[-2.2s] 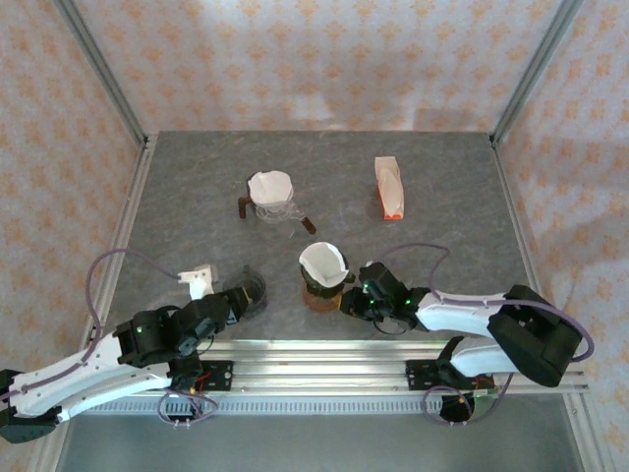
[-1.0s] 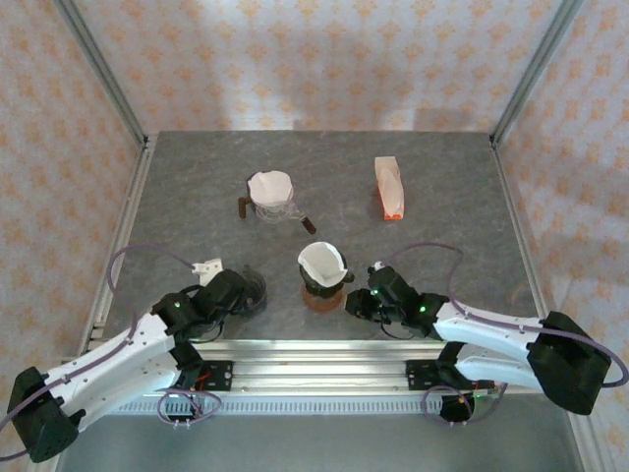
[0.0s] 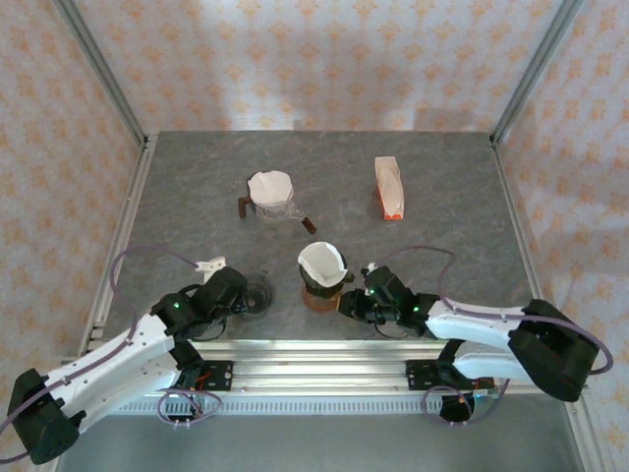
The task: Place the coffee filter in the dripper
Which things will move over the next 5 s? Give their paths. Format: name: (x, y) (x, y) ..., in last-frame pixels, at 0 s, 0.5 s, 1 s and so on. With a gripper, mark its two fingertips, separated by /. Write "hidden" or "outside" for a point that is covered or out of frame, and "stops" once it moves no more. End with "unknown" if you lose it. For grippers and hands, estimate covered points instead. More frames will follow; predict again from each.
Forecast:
amber glass server: (322, 295) (313, 284) (308, 275) (303, 268) (299, 261) stops
dark green dripper with white liner: (323, 270) (312, 259) (305, 250) (300, 243) (295, 235) stops
smoky transparent dripper: (252, 296) (252, 297) (265, 301) (283, 306) (300, 311) (350, 311) (380, 312) stops
robot's left gripper: (237, 292)/(239, 292) (237, 296)/(239, 296) (236, 299)/(237, 299) (245, 307)/(246, 307) (285, 305)/(286, 305) (361, 297)/(363, 297) (362, 300)/(370, 302) (351, 275)/(367, 278) (229, 191)/(244, 184) (225, 190)/(238, 184) (233, 181)/(244, 176)
robot's right gripper: (339, 305)/(345, 306) (326, 297)/(331, 299) (305, 280)/(310, 282) (309, 281)/(317, 284) (355, 271)/(367, 274) (405, 260)/(421, 265) (410, 262)/(428, 268) (406, 262)/(427, 269) (399, 262)/(420, 269) stops

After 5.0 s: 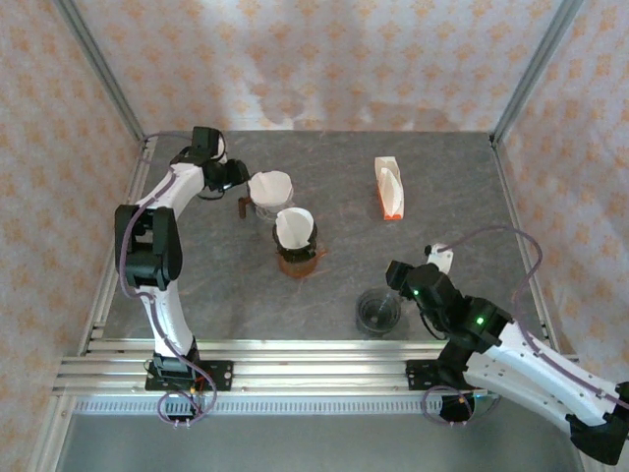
grey glass server with wooden handle: (259, 192) (258, 190) (251, 189) (244, 188) (237, 187) (237, 175) (273, 209) (311, 289) (314, 310) stops
robot's left gripper: (233, 181)/(244, 176) (237, 180)/(248, 175) (240, 173)/(250, 169) (247, 182)/(249, 182) (225, 184)/(225, 184) (180, 165)/(180, 165) (255, 204)/(255, 204) (297, 282)/(297, 282) (304, 296)/(304, 296) (303, 295)/(303, 295) (294, 286)/(308, 291)

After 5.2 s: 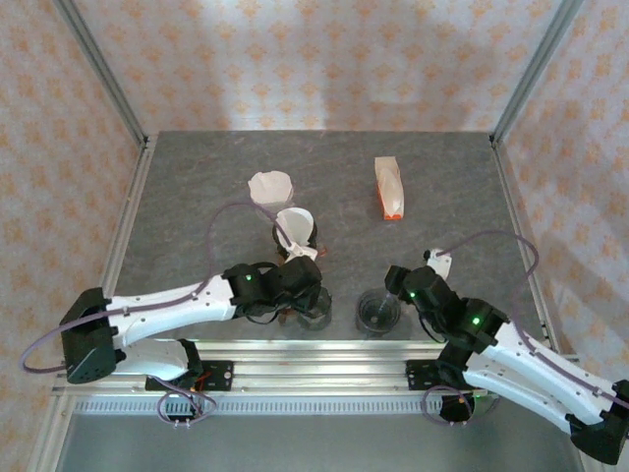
smoky transparent dripper: (378, 312) (377, 310) (376, 309) (368, 305) (333, 292) (314, 290) stops
robot's left gripper: (296, 282)/(313, 289) (279, 261)/(313, 272) (257, 261)/(291, 269) (242, 260)/(277, 267) (224, 260)/(259, 265) (222, 263)/(257, 268) (218, 265)/(252, 269) (220, 265)/(255, 270) (224, 266)/(260, 271) (232, 267)/(267, 272) (232, 267)/(267, 273)
robot's right gripper: (394, 270)/(417, 278) (394, 286)/(415, 293) (393, 301)/(403, 303) (393, 295)/(394, 295) (348, 278)/(348, 278) (327, 278)/(328, 278) (328, 280)/(328, 280) (321, 280)/(343, 278) (368, 240)/(385, 242) (390, 182)/(401, 185) (386, 174)/(397, 177)

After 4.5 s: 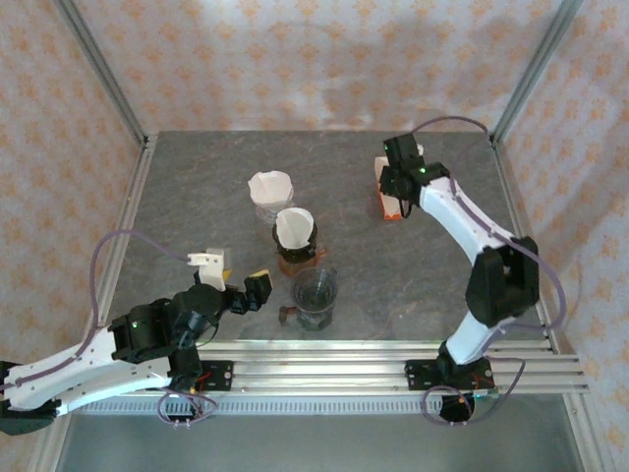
white paper coffee filter: (390, 190) (390, 190) (391, 191) (392, 192) (392, 196) (384, 219) (350, 267) (334, 281) (324, 287) (318, 290) (316, 290)
robot's right gripper: (390, 183)/(401, 185) (386, 174)/(397, 178) (382, 176)/(390, 178) (386, 178)/(386, 178) (403, 182)/(403, 182) (389, 206)/(389, 206) (357, 258)/(357, 258) (331, 269)/(331, 269) (310, 277)/(310, 277) (305, 282)/(305, 282) (301, 285)/(304, 284)

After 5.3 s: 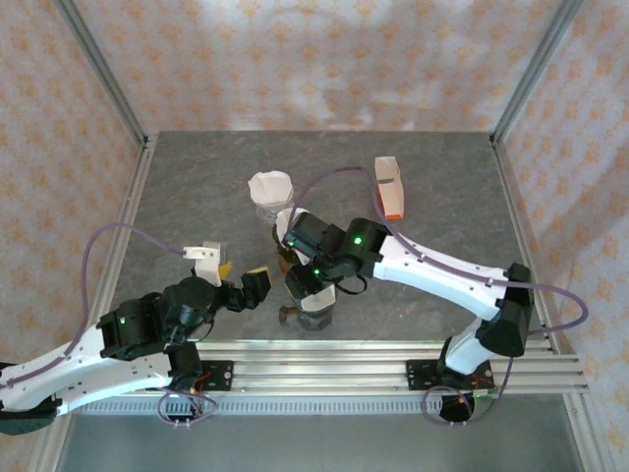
robot's left gripper: (232, 263)/(267, 269) (259, 257)/(294, 269) (271, 267)/(297, 280) (269, 270)/(294, 282) (269, 271)/(292, 282) (266, 271)/(295, 280) (275, 277)/(295, 283) stops
robot's right gripper: (295, 287)/(310, 278) (322, 278)/(345, 268) (333, 278)/(358, 269) (327, 280)/(347, 272) (332, 276)/(332, 276) (332, 276)/(332, 276) (328, 277)/(338, 272) (331, 274)/(337, 271) (331, 274)/(331, 274) (329, 276)/(335, 273) (315, 280)/(340, 266)

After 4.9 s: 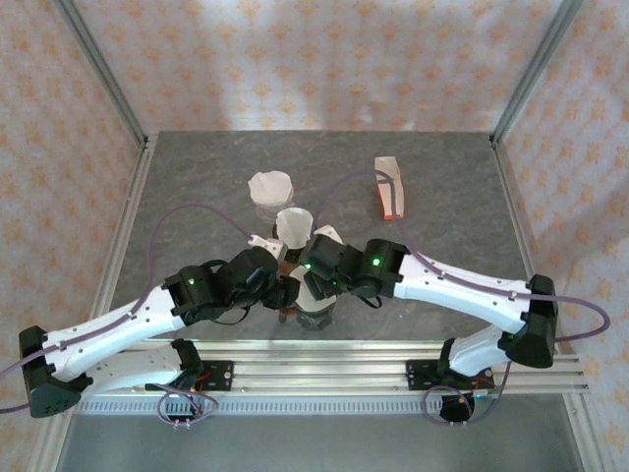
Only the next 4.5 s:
robot's left gripper: (275, 279)/(295, 285) (274, 280)/(295, 287) (269, 277)/(294, 284) (269, 278)/(295, 285) (269, 279)/(295, 285) (269, 280)/(292, 286) (269, 280)/(292, 286) (269, 281)/(292, 287) (266, 278)/(296, 285) (228, 249)/(264, 249)
robot's right gripper: (317, 279)/(342, 265) (313, 285)/(339, 271) (314, 291)/(339, 278) (313, 292)/(338, 278) (313, 292)/(338, 278) (312, 291)/(337, 277) (317, 278)/(345, 266) (329, 278)/(358, 266) (337, 258)/(370, 249) (353, 250)/(387, 244)

